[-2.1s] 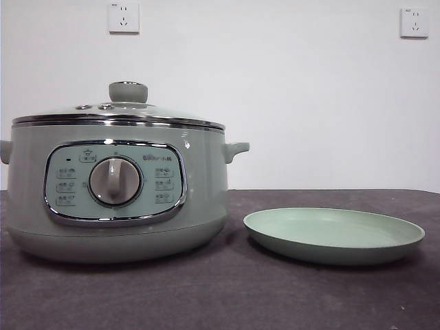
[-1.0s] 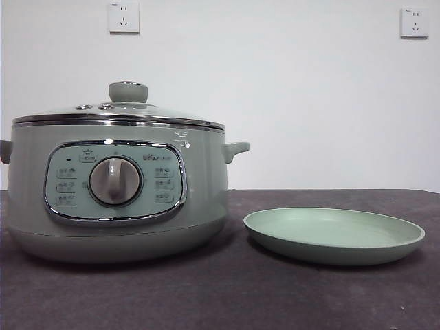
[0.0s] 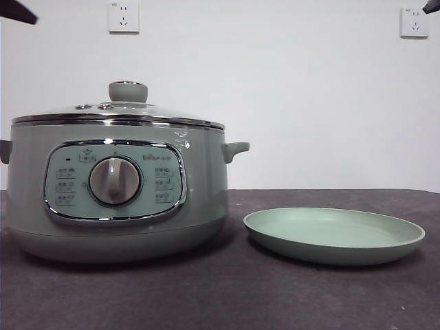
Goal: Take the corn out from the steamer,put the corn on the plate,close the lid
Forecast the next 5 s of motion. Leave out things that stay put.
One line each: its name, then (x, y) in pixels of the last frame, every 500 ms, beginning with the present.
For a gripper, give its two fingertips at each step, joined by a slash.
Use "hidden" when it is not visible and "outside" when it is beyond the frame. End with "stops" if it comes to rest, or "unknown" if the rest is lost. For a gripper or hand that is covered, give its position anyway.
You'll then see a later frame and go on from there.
yellow corn cob: hidden hidden hidden hidden hidden hidden hidden hidden hidden (188, 37) (300, 5)
left gripper: (36, 21)/(82, 0) (91, 55)/(137, 26) (110, 82)/(151, 67) (113, 96)/(147, 91) outside outside outside outside outside outside outside
right gripper: (409, 0)/(423, 11) (409, 0)/(423, 11) (410, 0)/(425, 14) (412, 0)/(426, 15) (333, 0)/(356, 23) (215, 27)/(253, 63) (136, 100)/(183, 118) (123, 154)/(162, 157) (135, 161)/(154, 161) (166, 36)/(186, 33) outside

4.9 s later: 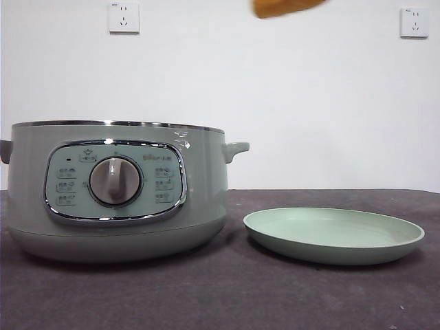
glass lid with knob: hidden hidden hidden hidden hidden hidden hidden (93, 28) (106, 75) (118, 108) (124, 109)
yellow corn cob: (290, 1) (370, 39) (383, 125) (340, 193) (337, 206) (342, 222) (345, 226) stops
left gripper: outside outside outside outside outside outside outside outside (98, 60)/(134, 60) (113, 97)/(146, 94) (117, 96)/(154, 92)
right gripper: outside (357, 41)/(378, 29) (363, 127)/(385, 115) (324, 192)/(345, 184) (320, 202)/(347, 197) (321, 216)/(357, 213) (319, 175)/(356, 179) (331, 83)/(368, 94) (349, 32)/(385, 48) (355, 29)/(392, 46) (355, 29)/(392, 46)

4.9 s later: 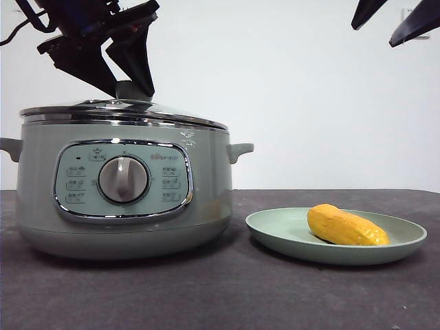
left gripper: (120, 98)/(152, 95) (109, 92)/(163, 82) outside outside outside outside outside outside outside outside outside
right gripper: (355, 29)/(392, 46) (356, 29)/(392, 46) (373, 34)/(381, 38) (402, 1)/(406, 4) outside outside (430, 8)/(434, 11) (434, 18)/(437, 23) (437, 23)/(439, 30) stops

